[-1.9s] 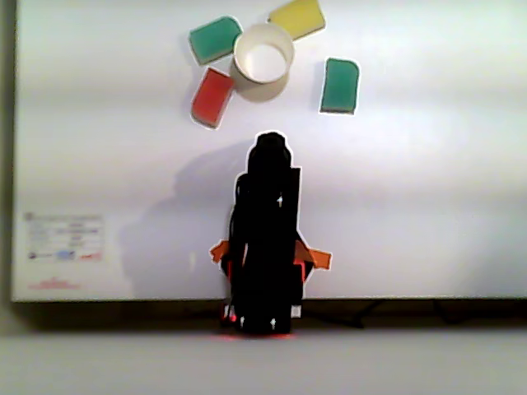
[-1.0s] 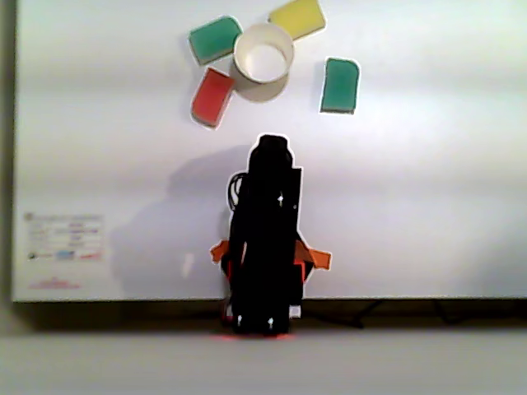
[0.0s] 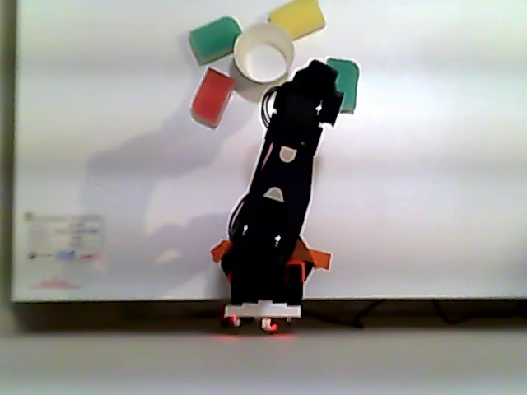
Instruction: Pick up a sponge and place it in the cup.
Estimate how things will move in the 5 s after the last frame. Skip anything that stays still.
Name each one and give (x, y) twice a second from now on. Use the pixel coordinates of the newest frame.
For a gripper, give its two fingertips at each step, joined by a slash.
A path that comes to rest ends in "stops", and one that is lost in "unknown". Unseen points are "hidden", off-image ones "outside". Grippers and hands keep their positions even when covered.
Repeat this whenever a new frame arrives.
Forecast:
green sponge: (340, 86) hidden (340, 86) hidden hidden hidden (367, 32) (373, 37) (354, 29) (302, 23) (274, 33)
black robot gripper: (311, 85)/(319, 87) (323, 83)/(334, 87) (330, 89)/(345, 91) (332, 92)/(349, 83) (336, 80)/(353, 65) (341, 66)/(355, 51) (355, 36)/(364, 35) (360, 40)/(369, 39) (341, 32)/(351, 32) (291, 30)/(300, 30) (264, 37)/(274, 37)

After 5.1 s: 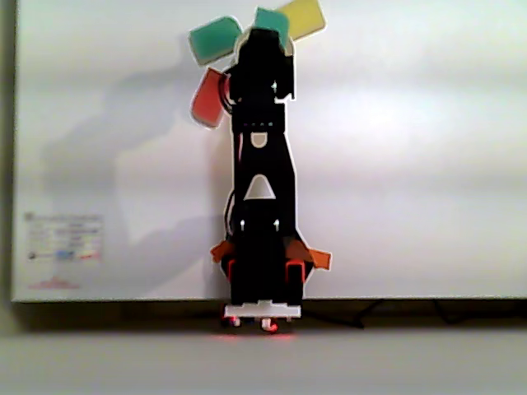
green sponge: (270, 35) (269, 46) (267, 57) (267, 61) stops
black robot gripper: (260, 39)/(270, 39) (264, 52)/(274, 49) (268, 66)/(277, 60) (272, 94)/(279, 90) (272, 128)/(278, 127) (270, 136)/(276, 136) stops

